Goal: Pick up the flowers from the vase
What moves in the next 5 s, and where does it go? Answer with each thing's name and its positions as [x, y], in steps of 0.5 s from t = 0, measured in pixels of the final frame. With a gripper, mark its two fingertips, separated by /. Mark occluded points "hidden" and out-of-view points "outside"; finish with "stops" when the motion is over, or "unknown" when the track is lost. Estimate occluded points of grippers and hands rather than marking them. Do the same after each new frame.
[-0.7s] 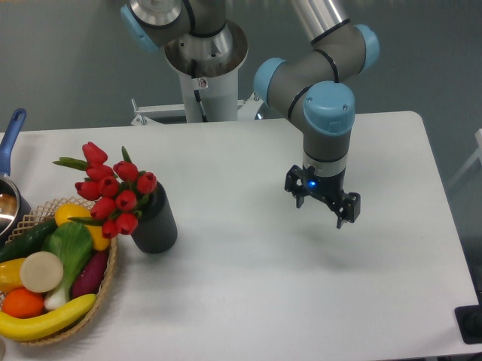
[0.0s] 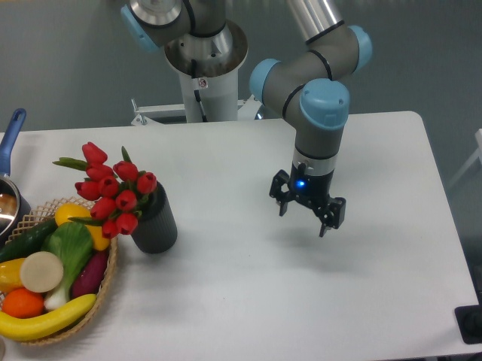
red tulip bouquet: [117, 192] [117, 192] [117, 192] [117, 192] [117, 192] [117, 196] [117, 204] [117, 199] [120, 175] [132, 161] [158, 153]
gripper: [321, 232]/[284, 213] [270, 250]/[233, 224] [212, 217]/[178, 186] [189, 198]/[157, 166] [157, 202]/[129, 167] [147, 215]/[121, 179] [131, 210]/[130, 207] [130, 203]/[130, 203] [130, 184]/[130, 184] [135, 172]/[135, 172] [145, 161]/[145, 161]

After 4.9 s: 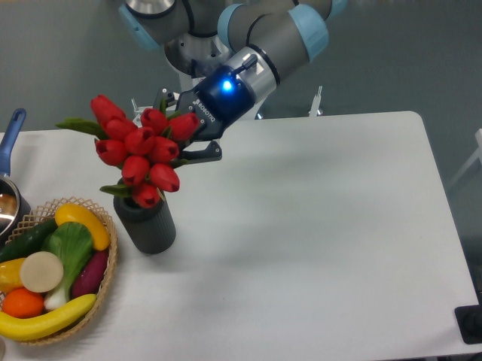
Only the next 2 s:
red tulip bouquet: [142, 150] [214, 166] [279, 186] [319, 221] [308, 236]
gripper: [142, 166]/[142, 166] [181, 150]/[181, 150] [286, 207]/[286, 207] [310, 211]/[310, 211] [310, 217]/[309, 216]

